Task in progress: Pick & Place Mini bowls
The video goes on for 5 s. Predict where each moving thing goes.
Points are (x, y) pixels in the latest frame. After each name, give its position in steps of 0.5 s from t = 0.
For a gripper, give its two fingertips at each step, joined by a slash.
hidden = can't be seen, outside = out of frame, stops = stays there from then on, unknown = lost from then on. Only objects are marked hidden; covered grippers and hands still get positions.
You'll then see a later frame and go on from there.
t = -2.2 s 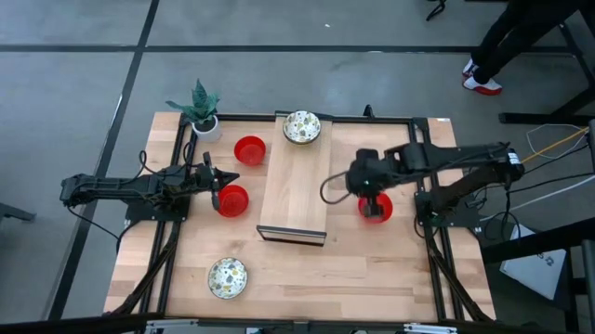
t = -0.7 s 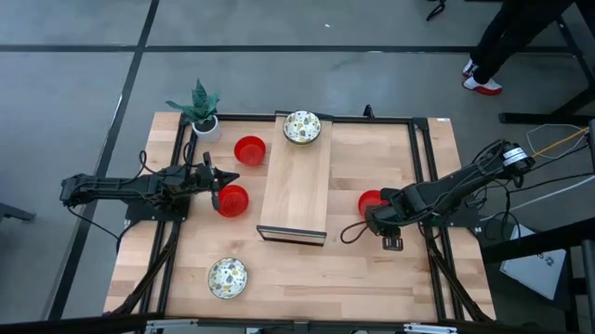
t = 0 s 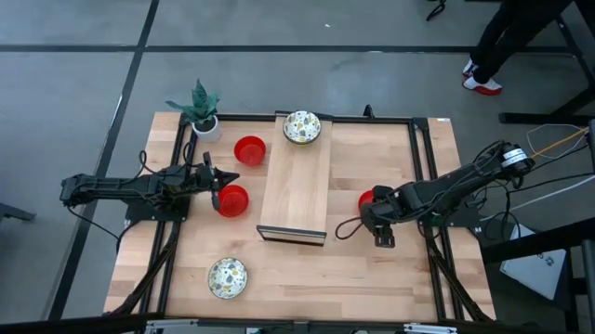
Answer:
red plastic bowl: (375, 206) (375, 206) (375, 206) (375, 204) (379, 201) (379, 198) (373, 185) (351, 177) (322, 179) (304, 182) (299, 184)
robot's right gripper: (369, 230)/(369, 215) (370, 230)/(371, 216) (376, 227)/(376, 213) (376, 224)/(377, 213) (375, 219)/(375, 218) (374, 216)/(374, 216) (371, 202)/(371, 202) (351, 195)/(351, 195) (327, 198)/(327, 198) (314, 199)/(314, 198) (310, 194)/(310, 194)

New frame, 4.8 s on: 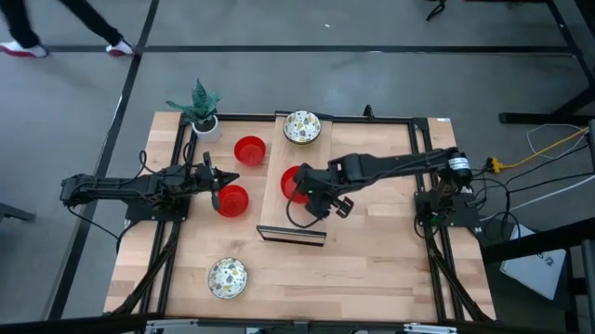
robot's right gripper: (312, 196)/(312, 195) (310, 195)/(310, 195) (305, 194)/(304, 194) (307, 196)/(305, 195) (309, 197)/(304, 190) (314, 194)/(309, 187) (337, 188)/(335, 178) (346, 190)/(345, 181) (340, 186)/(340, 177) (339, 189)/(339, 180) (349, 188)/(349, 185)

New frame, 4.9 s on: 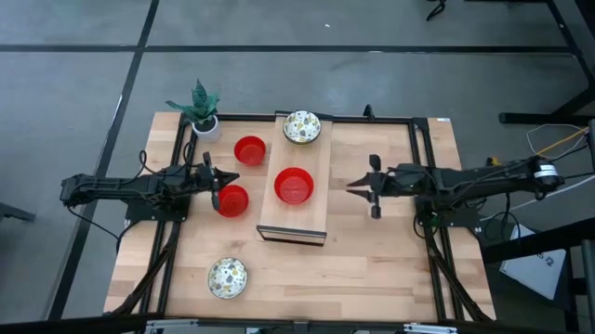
robot's right gripper: (346, 189)/(346, 184) (358, 182)/(358, 181) (366, 181)/(366, 181) (370, 183)/(370, 183) (370, 190)/(370, 189) (374, 188)/(374, 187) (374, 188)/(374, 188) (372, 191)/(372, 191) stops

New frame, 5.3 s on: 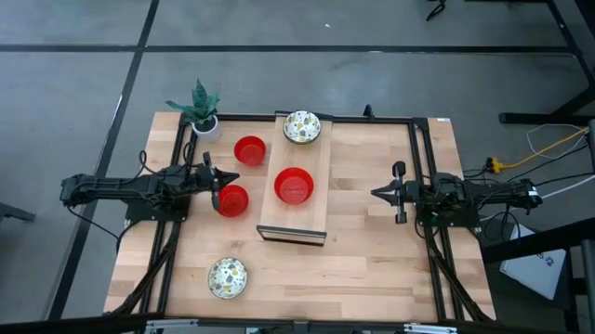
robot's left gripper: (240, 176)/(240, 176) (239, 174)/(239, 174) (239, 171)/(239, 171) (236, 167)/(236, 167) (228, 153)/(231, 160) (231, 148)/(235, 163) (240, 148)/(244, 163) (239, 133)/(244, 147) (235, 132)/(239, 146) (233, 129)/(234, 143) (236, 137)/(235, 150)

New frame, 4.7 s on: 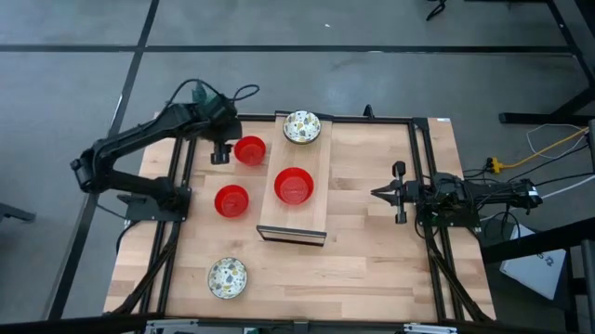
robot's left gripper: (232, 132)/(232, 146) (236, 138)/(235, 150) (242, 145)/(239, 157) (243, 147)/(241, 159) (244, 152)/(242, 163) (244, 152)/(241, 164) (243, 153)/(239, 164) (241, 155)/(237, 165) (239, 156)/(237, 162) (237, 156)/(236, 159) (236, 157)/(236, 157)

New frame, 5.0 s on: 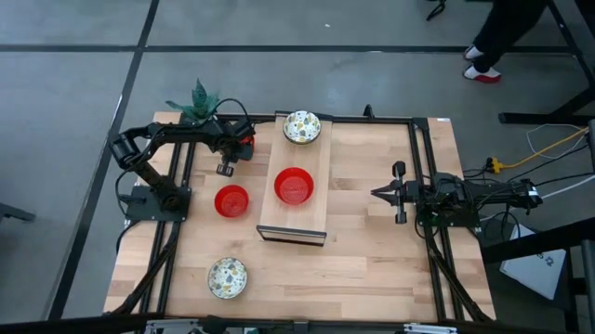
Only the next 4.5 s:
red plastic bowl: (240, 145) (241, 144) (241, 141) (240, 139) (237, 137) (241, 134) (251, 134) (266, 144) (284, 157) (291, 169)
robot's left gripper: (236, 157)/(236, 157) (237, 158)/(237, 158) (237, 153)/(237, 154) (234, 151)/(234, 151) (234, 153)/(233, 153) (235, 154)/(235, 154) (247, 152)/(247, 152) (258, 163)/(258, 163) (272, 174)/(272, 174) (276, 181)/(276, 182)

